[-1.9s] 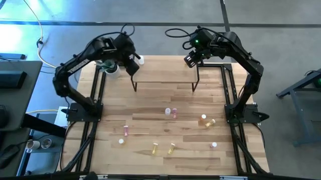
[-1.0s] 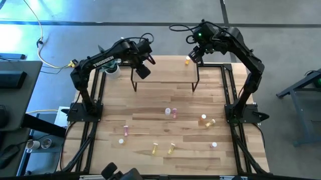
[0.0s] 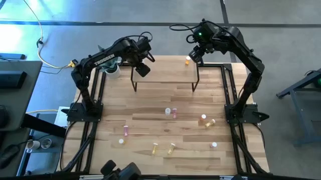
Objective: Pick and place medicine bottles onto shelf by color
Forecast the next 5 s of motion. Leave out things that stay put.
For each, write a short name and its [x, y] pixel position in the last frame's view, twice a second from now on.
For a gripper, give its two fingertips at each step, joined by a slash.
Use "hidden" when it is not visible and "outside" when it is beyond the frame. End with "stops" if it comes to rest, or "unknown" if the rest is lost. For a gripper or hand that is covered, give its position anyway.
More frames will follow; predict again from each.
robot's left gripper: [137, 67]/[140, 70] [137, 67]/[140, 70] [138, 66]/[142, 70] [138, 66]/[142, 70] [138, 64]/[142, 68] [138, 63]/[141, 67] [134, 60]/[137, 64] [129, 68]/[133, 72] [129, 66]/[133, 69] [131, 65]/[136, 69] [133, 66]/[137, 70]
robot's right gripper: [196, 50]/[201, 45] [196, 50]/[201, 45] [196, 50]/[201, 45] [196, 50]/[201, 45] [196, 50]/[201, 45] [196, 50]/[201, 45] [195, 52]/[199, 48] [192, 61]/[196, 56] [195, 64]/[200, 60] stops

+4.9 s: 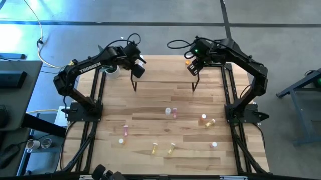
robot's left gripper: [133, 66]/[137, 69] [132, 64]/[136, 68] [135, 73]/[137, 77] [142, 87]/[143, 92] [144, 96]/[144, 101] stops
robot's right gripper: [195, 64]/[200, 60] [194, 67]/[199, 63] [197, 83]/[201, 80] [198, 98]/[203, 97] [202, 110]/[207, 109] [201, 116]/[207, 115] stops

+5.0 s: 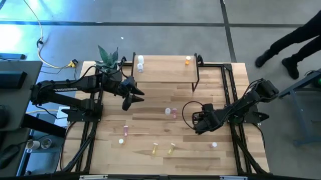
robot's left gripper: [144, 95]/[144, 100] [144, 91]/[144, 96] [144, 86]/[145, 91] [144, 84]/[145, 89] [144, 84]/[145, 89] [143, 82]/[145, 86] [143, 79]/[144, 83] stops
robot's right gripper: [202, 116]/[206, 116] [199, 118]/[203, 118] [192, 107]/[195, 105] [187, 80]/[190, 78] [189, 68]/[192, 65] [189, 69]/[192, 67] [187, 70]/[190, 67] stops

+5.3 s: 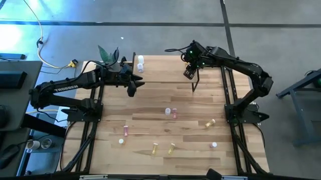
robot's left gripper: [143, 79]/[144, 83] [142, 79]/[144, 83] [137, 85]/[138, 90] [126, 108]/[126, 114] [118, 124]/[118, 129] [116, 125]/[118, 130] [116, 126]/[120, 129] [122, 130]/[127, 131] [122, 131]/[127, 132] [122, 132]/[127, 134] [123, 133]/[125, 134]
robot's right gripper: [187, 69]/[190, 65] [186, 66]/[189, 62] [187, 61]/[190, 58] [185, 63]/[188, 60] [182, 76]/[186, 72] [181, 85]/[184, 81] [182, 83]/[185, 78] [184, 78]/[187, 74] [184, 77]/[187, 73] [184, 77]/[187, 73] [183, 80]/[186, 76]

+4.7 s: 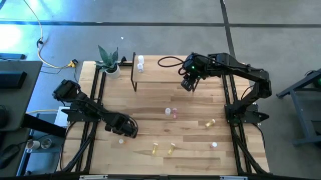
pink medicine bottle: hidden hidden [149, 118] [159, 98] [161, 87] [161, 79] [161, 71] stops
robot's left gripper: [122, 132]/[126, 134] [125, 133]/[127, 134] [144, 125]/[145, 126] [161, 102]/[162, 104] [163, 80]/[164, 82] [162, 69]/[163, 72] stops
robot's right gripper: [184, 77]/[187, 73] [183, 83]/[185, 79] [181, 83]/[184, 79] [177, 80]/[179, 75] [168, 72]/[167, 65] [163, 69]/[161, 62] [160, 71]/[158, 64] [160, 71]/[159, 64] [159, 71]/[159, 66] stops

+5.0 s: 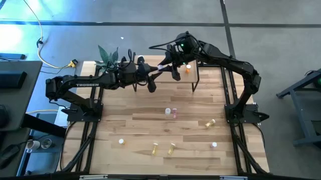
pink medicine bottle: [160, 69] [161, 64] [160, 51] [157, 58] [156, 60] stops
robot's left gripper: [161, 69]/[162, 73] [154, 63]/[158, 70] [140, 53]/[146, 59] [132, 46]/[139, 52] [132, 48]/[139, 54] [132, 48]/[139, 54] [133, 49]/[139, 54] [133, 49]/[139, 54] [133, 49]/[139, 54] [133, 50]/[139, 56] [135, 55]/[141, 60]
robot's right gripper: [159, 70]/[159, 67] [160, 64]/[160, 61] [158, 52]/[159, 49] [154, 58]/[155, 56] [154, 60]/[155, 57] [154, 61]/[156, 59] [155, 62]/[156, 59] [155, 63]/[157, 59] [155, 63]/[157, 59] [156, 61]/[157, 57] [160, 59]/[162, 55]

